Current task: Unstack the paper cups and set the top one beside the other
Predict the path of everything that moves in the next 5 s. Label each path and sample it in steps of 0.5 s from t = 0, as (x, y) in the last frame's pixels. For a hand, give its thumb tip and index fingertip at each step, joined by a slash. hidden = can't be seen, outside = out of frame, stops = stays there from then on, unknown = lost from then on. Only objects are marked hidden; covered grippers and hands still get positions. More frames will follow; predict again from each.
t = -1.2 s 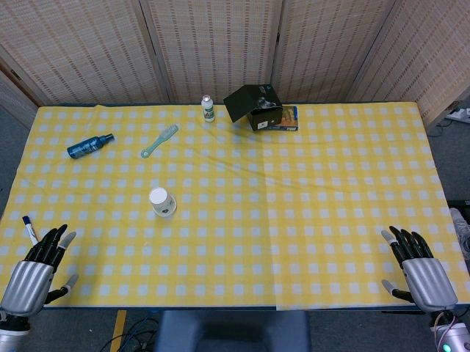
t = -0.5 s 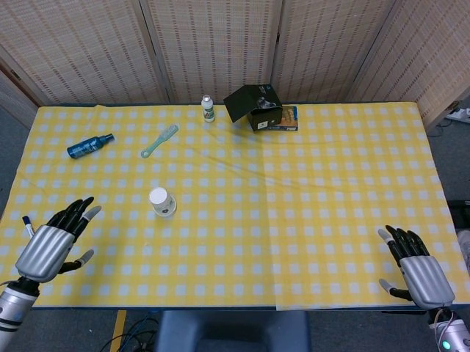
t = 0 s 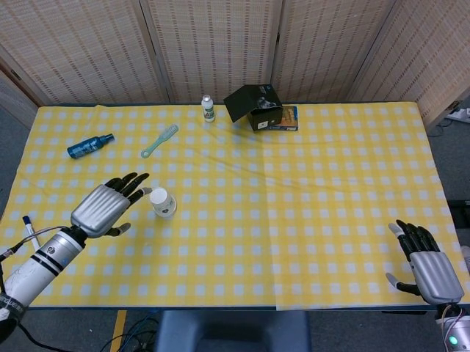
white paper cup: (162, 202) (162, 202) (162, 202) (162, 202) (162, 202) (162, 202) (161, 198) (157, 191) (141, 186) (127, 194) (127, 202)
left robot hand: (129, 224)/(151, 190) (146, 213)/(169, 183) (150, 210)/(173, 183) (150, 208)/(169, 184) (150, 207)/(168, 185) (151, 205)/(166, 186) (149, 202)/(164, 182) (146, 197)/(161, 175) (130, 192)/(142, 170) (116, 199)/(126, 179) (116, 207)/(125, 186)
right robot hand: (386, 274)/(389, 224) (383, 271)/(385, 222) (384, 271)/(388, 221) (384, 271)/(388, 221) (385, 271)/(389, 221) (385, 271)/(388, 222) (384, 272)/(387, 222) (385, 275)/(387, 224) (383, 276)/(384, 226) (379, 278)/(379, 228) (378, 277)/(378, 227)

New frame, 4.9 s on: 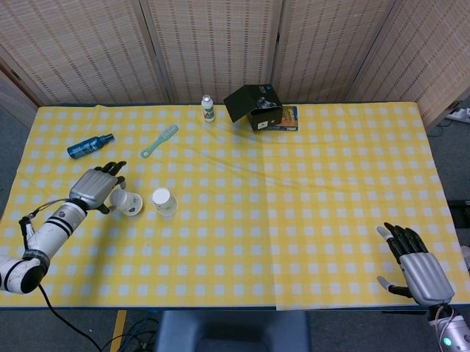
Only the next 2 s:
left robot hand: (115, 207)/(124, 186) (120, 207)/(130, 187) (117, 204)/(133, 166) (93, 215)/(102, 170) (56, 255)/(45, 208)

